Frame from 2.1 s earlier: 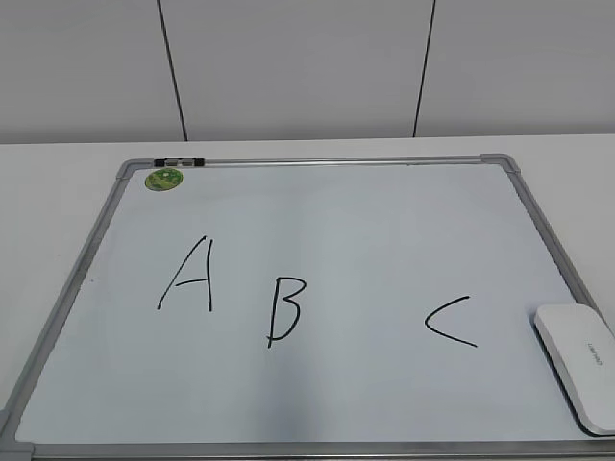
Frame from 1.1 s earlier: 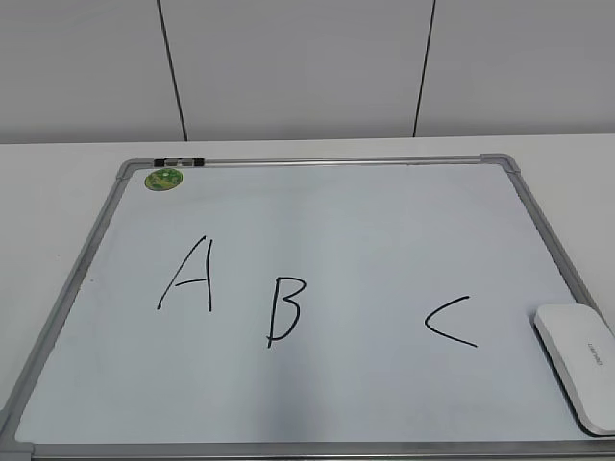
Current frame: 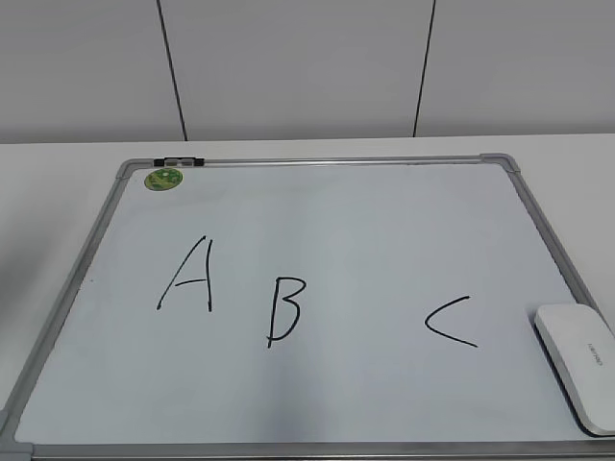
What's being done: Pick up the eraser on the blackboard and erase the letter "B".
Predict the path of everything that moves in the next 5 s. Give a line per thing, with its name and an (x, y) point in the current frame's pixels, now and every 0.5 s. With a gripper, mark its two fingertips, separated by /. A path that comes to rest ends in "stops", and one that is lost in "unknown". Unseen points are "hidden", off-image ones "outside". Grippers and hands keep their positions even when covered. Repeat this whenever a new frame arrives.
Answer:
robot's left gripper: outside/(5, 216) (38, 212)/(70, 209) (89, 224)/(114, 221) (103, 238)/(124, 236) (98, 254)/(116, 252) (103, 256)/(114, 255) (109, 256)/(111, 256) stops
robot's right gripper: outside outside outside outside outside outside outside outside outside (588, 364)/outside (558, 367)/outside

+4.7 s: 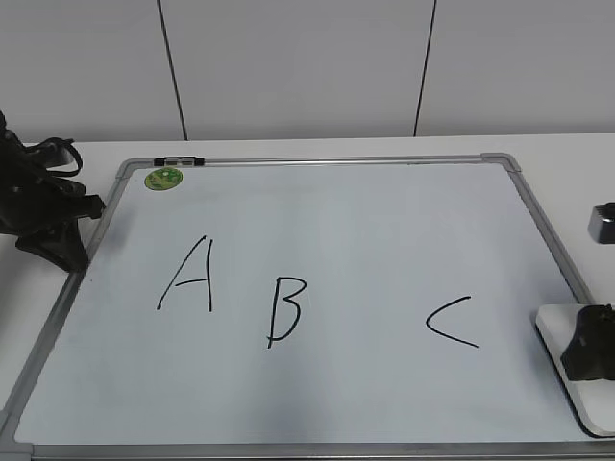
white board eraser: (583, 369) (583, 369) (581, 366) (533, 327) (455, 264) (374, 272) (343, 285) (317, 303) (282, 329) (309, 310) (355, 243)
robot's right gripper: (573, 371)/outside (555, 369)/(613, 358) (559, 368)/(608, 359) (553, 347)/(602, 338) (431, 270)/(472, 251) (337, 269)/(372, 243) (322, 296)/(352, 268) (303, 302)/(332, 271) (243, 357)/(272, 317) (278, 326)/(308, 293) (346, 252)/(375, 226)

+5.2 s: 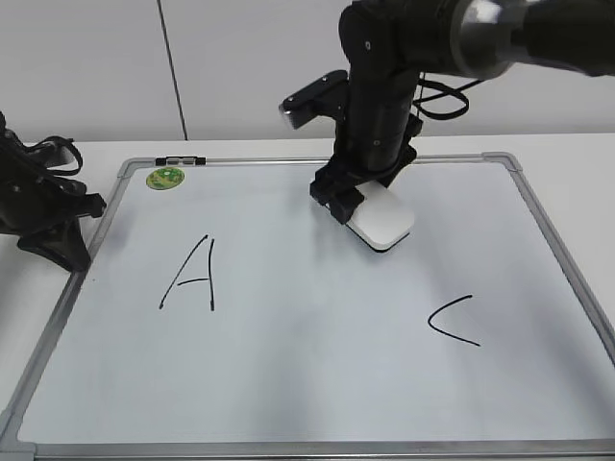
white board eraser: (366, 210) (449, 193) (514, 211) (539, 247) (538, 254) stops
robot's left gripper: (113, 256)/(115, 256) (113, 256)/(115, 256) (113, 256)/(115, 256) (113, 256)/(115, 256) (113, 256)/(115, 256) (99, 239)/(125, 234) (83, 128)/(121, 123) outside/(14, 32) outside outside outside
robot's right gripper: (344, 214)/(374, 189) (425, 193)/(460, 176) (503, 205)/(545, 197) (513, 250)/(557, 247) (512, 241)/(565, 237) (520, 183)/(574, 178) (592, 115)/outside outside outside outside outside

